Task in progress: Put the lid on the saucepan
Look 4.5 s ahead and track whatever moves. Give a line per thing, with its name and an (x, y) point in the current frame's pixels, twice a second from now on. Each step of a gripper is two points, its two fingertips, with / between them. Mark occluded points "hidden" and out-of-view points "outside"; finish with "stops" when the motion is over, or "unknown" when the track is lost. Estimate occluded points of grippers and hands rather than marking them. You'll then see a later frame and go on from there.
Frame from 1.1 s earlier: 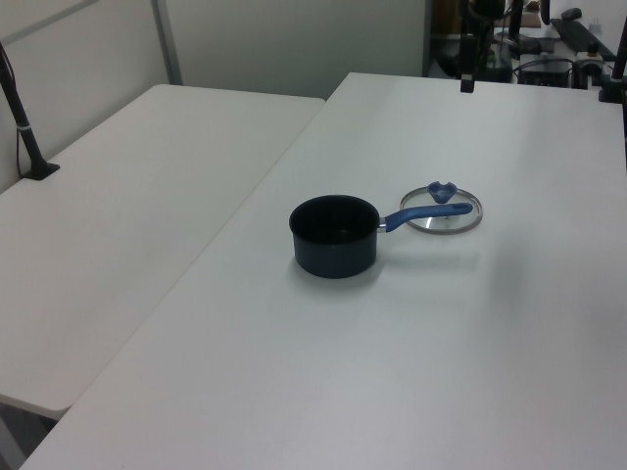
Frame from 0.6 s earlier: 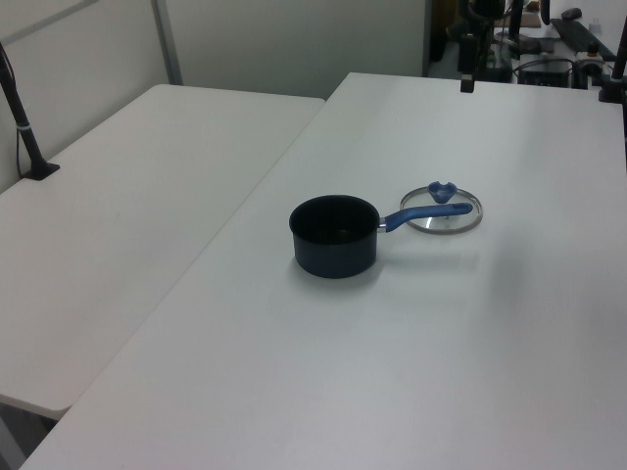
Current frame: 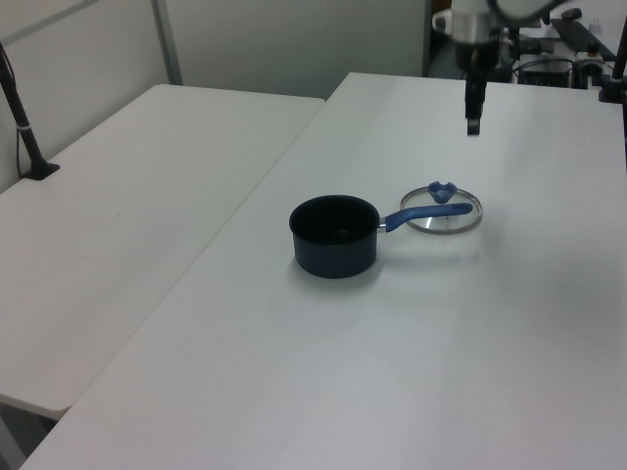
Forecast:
glass lid with blue knob: (442, 208) (442, 208) (442, 208) (438, 198) (400, 167) (356, 179) (335, 204) (334, 213) stops
gripper: (477, 114)/(474, 135) (458, 165)/(455, 187) (441, 186)/(439, 207) (437, 187)/(436, 201) (407, 134)/(402, 147) (357, 170)/(348, 183) (339, 188)/(330, 203) (342, 193)/(329, 213) (354, 151)/(338, 171) (443, 79)/(427, 98)

